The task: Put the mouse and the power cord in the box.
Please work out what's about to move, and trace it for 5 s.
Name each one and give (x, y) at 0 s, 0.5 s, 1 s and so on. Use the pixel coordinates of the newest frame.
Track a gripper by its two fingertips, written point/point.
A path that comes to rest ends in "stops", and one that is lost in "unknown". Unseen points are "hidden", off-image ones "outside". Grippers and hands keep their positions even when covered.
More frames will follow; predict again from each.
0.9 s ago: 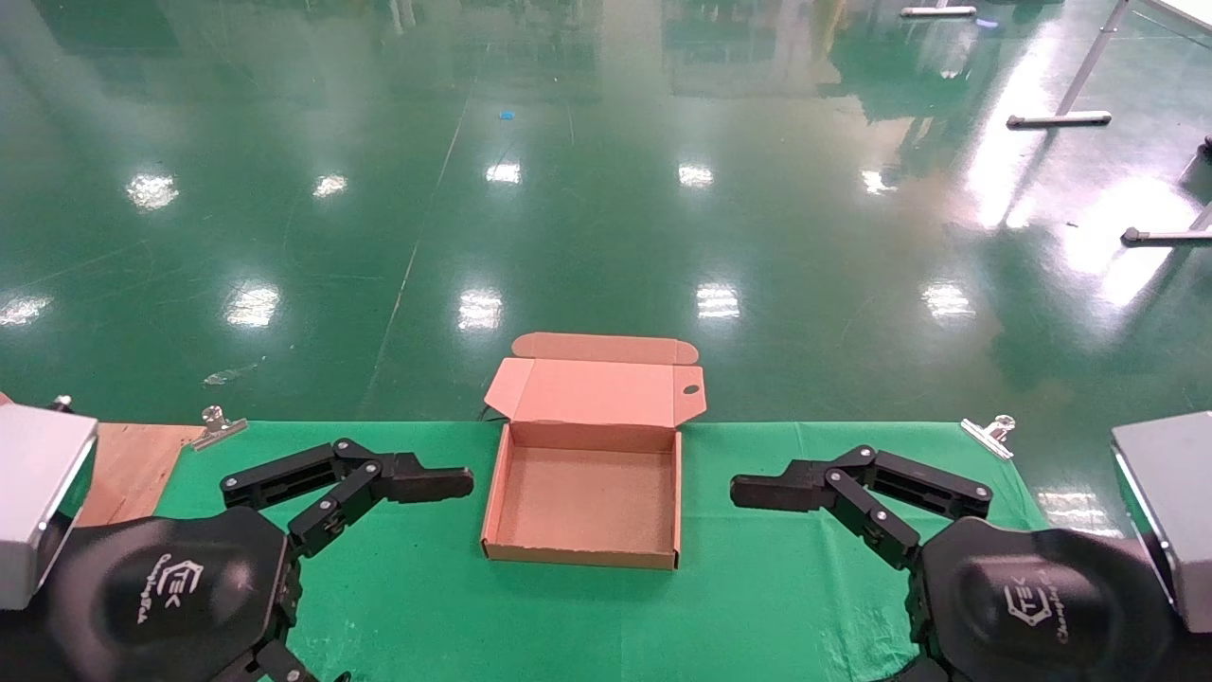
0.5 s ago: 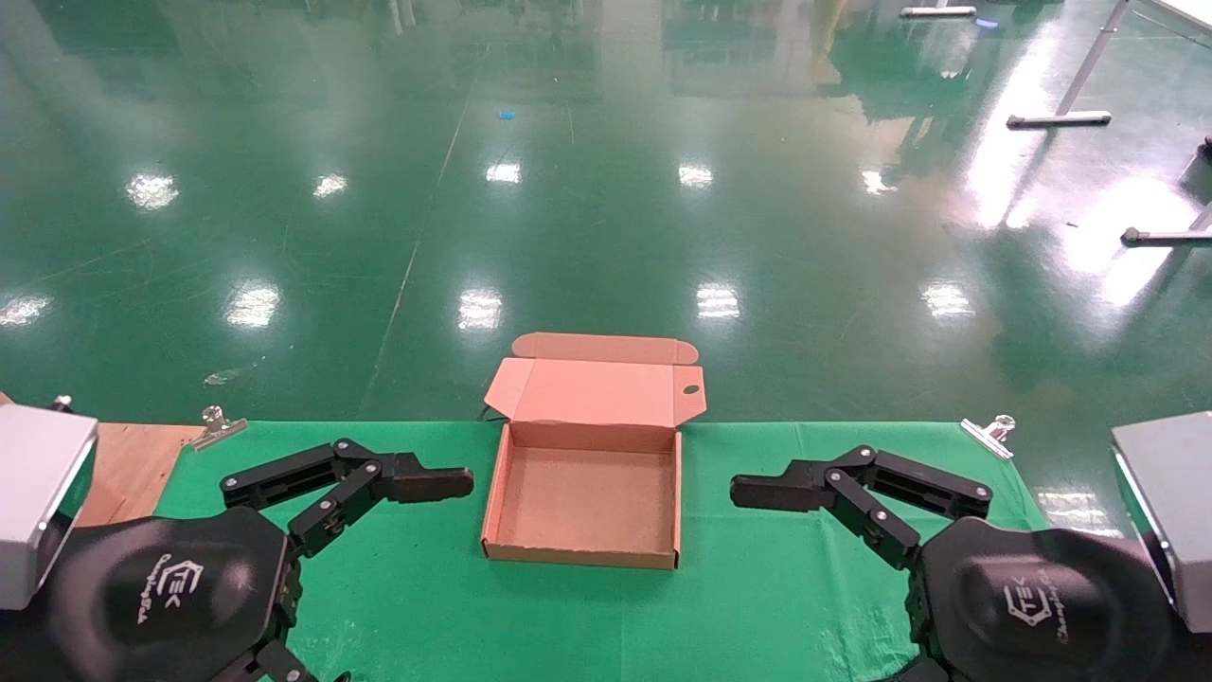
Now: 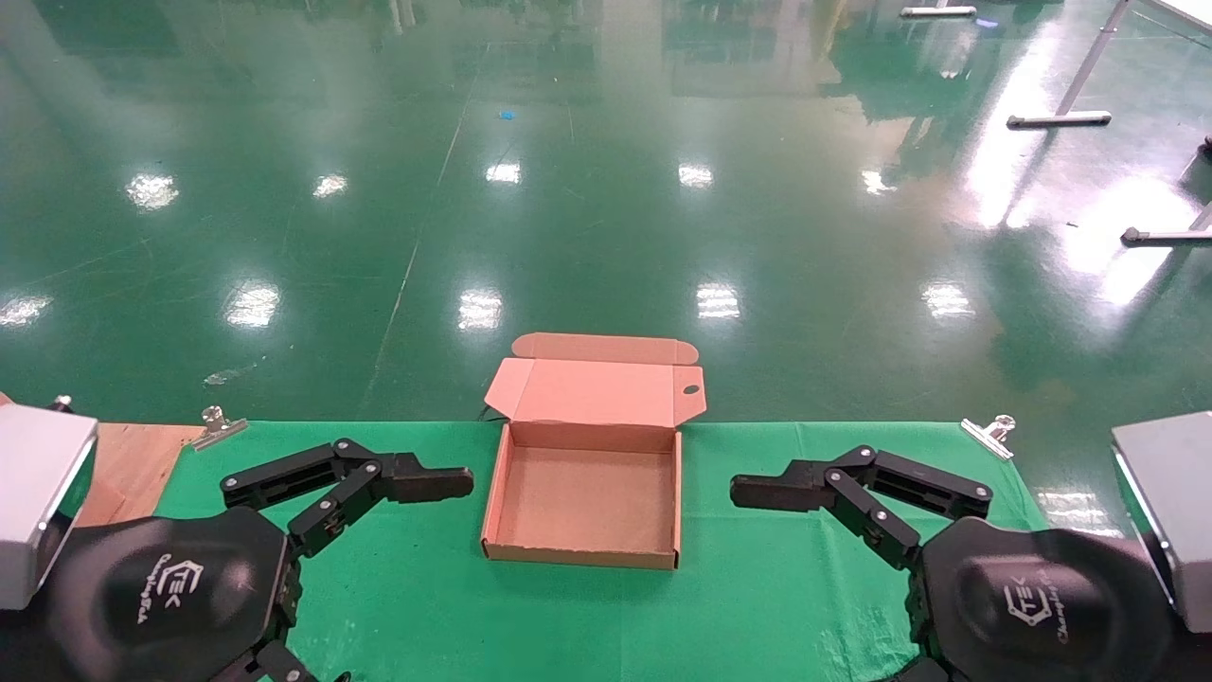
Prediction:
black bundled power cord: (341, 678) (341, 678) (341, 678) (341, 678) (341, 678) (341, 678) (341, 678) (341, 678) (338, 677) (320, 631) (356, 477)
robot's left gripper: (449, 677)/(453, 504) outside/(457, 521) outside/(413, 588) outside/(327, 624) outside/(305, 665) outside/(295, 674) outside/(288, 677) outside outside (298, 654)/(302, 632) (366, 484)/(371, 464)
robot's right gripper: outside/(744, 542) outside/(739, 561) outside/(750, 648) outside/(864, 634) outside/(866, 634) outside/(846, 652) outside/(848, 662) outside outside (868, 661)/(863, 652) (809, 500)/(804, 492)

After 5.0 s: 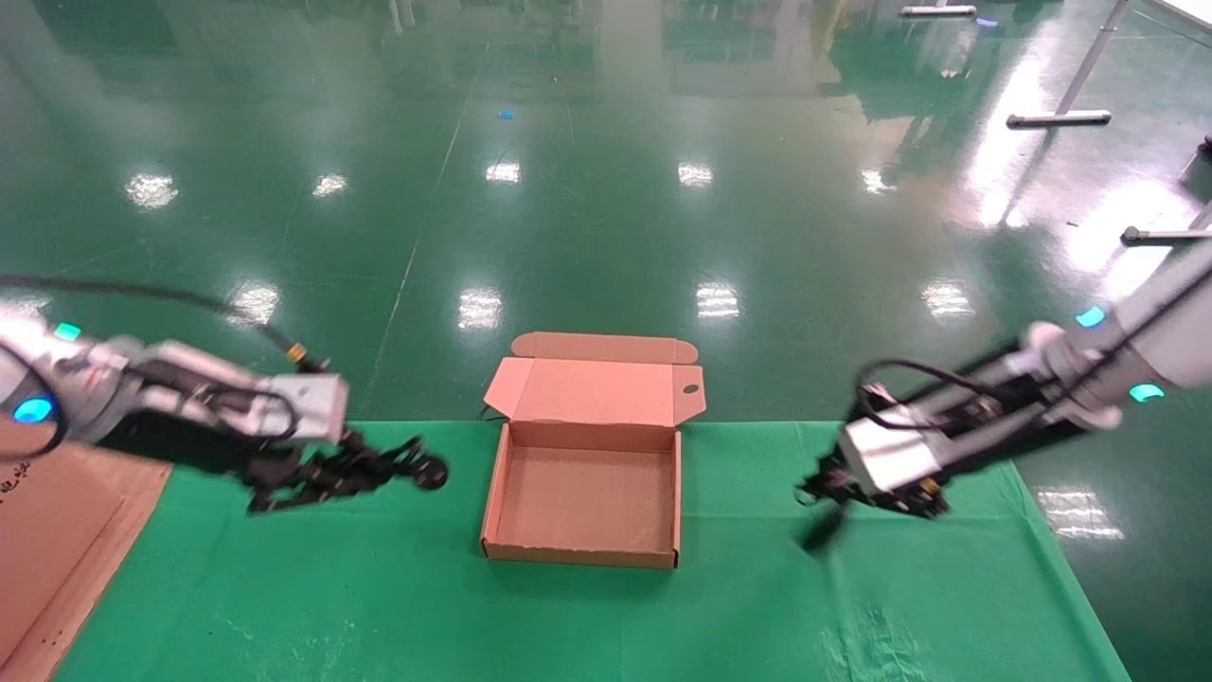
black bundled power cord: (356, 477) (447, 356) (473, 388) (534, 402) (564, 437) (568, 470) stops
black wired mouse: (822, 529) (712, 430) (695, 436) (709, 440) (721, 445) (686, 449) (651, 458) (568, 473) (578, 491) (587, 508) (591, 515)
robot's left gripper: (366, 484)/(371, 464) (442, 374)/(446, 355) (479, 383)/(483, 364) (533, 390)/(533, 374) (566, 460)/(566, 444) (561, 457)/(559, 432) (453, 447)/(441, 401) (316, 465)/(292, 403) (292, 471)/(264, 407) (293, 472)/(265, 407) (347, 479)/(317, 414)
robot's right gripper: (809, 500)/(804, 492) (680, 396)/(676, 388) (658, 389)/(654, 381) (678, 390)/(674, 382) (692, 399)/(688, 391) (656, 399)/(652, 391) (586, 427)/(582, 419) (506, 447)/(503, 439) (556, 488)/(553, 481) (571, 488)/(566, 476) (559, 545)/(554, 509)

